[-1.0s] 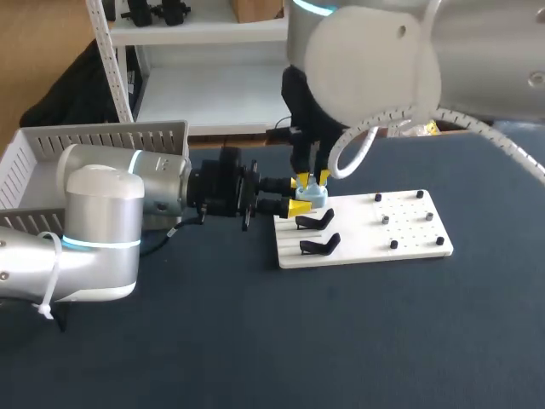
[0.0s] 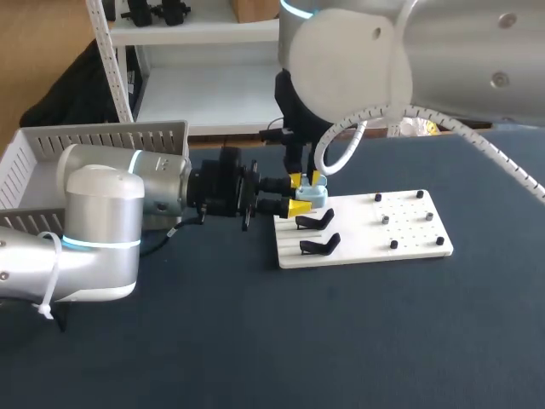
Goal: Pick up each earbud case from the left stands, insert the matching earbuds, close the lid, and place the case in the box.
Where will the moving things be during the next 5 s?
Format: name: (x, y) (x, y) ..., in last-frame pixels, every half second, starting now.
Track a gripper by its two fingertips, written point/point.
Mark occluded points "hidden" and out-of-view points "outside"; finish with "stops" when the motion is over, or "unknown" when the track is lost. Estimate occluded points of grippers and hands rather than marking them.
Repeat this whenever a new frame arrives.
light blue earbud case: (312, 193) (312, 193) (312, 193) (312, 193) (312, 193) (312, 193) (312, 193) (312, 193) (312, 193) (293, 181) (263, 162)
robot's left gripper: (311, 194)/(310, 204) (311, 194)/(310, 204) (311, 194)/(310, 204) (311, 194)/(310, 204) (311, 194)/(310, 204) (311, 194)/(310, 204) (311, 194)/(310, 204) (311, 194)/(310, 204) (311, 194)/(310, 204) (311, 194)/(310, 204) (294, 176)/(294, 186)
robot's right gripper: (301, 184)/(310, 182) (303, 184)/(313, 183) (304, 186)/(314, 185) (304, 187)/(313, 186) (303, 187)/(313, 186) (302, 188)/(311, 187) (292, 188)/(314, 185) (308, 154)/(361, 159) (324, 172)/(375, 179) (322, 177)/(375, 186) (340, 141)/(390, 158)

